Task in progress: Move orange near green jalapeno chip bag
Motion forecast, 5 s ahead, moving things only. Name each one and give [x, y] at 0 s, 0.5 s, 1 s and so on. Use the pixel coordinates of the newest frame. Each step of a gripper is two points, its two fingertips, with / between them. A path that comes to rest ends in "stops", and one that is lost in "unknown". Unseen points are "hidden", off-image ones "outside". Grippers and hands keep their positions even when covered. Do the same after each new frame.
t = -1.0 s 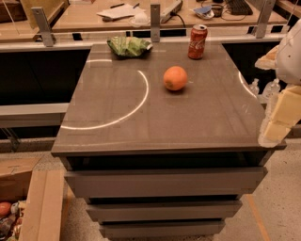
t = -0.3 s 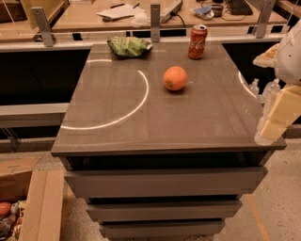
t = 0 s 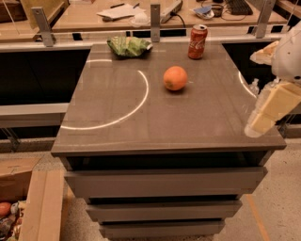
robot gripper: [251, 133]/[252, 58] [231, 115]/[250, 55] [219, 102]/[252, 56] [215, 97]/[251, 55] [205, 97]/[240, 57] [194, 102]/[226, 64] [179, 104]/[210, 69] [170, 102]/[201, 68] [166, 98]/[197, 65] [166, 95]/[189, 70] [168, 91]/[181, 74]

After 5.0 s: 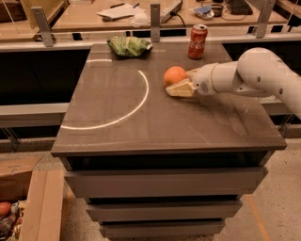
orange: [175, 78] [170, 70] [159, 62] [150, 58] [145, 55] [141, 54] [141, 55] [141, 56] [141, 56] [141, 58] [142, 58]
robot gripper: [168, 91]/[181, 74] [162, 83]/[175, 67] [152, 75]/[166, 59] [143, 70]/[156, 55] [138, 67]/[150, 52] [134, 66]/[147, 51] [134, 66]/[147, 51] [133, 67]/[147, 51] [130, 70]/[151, 49] [129, 73]/[163, 45] [131, 71]/[167, 44]

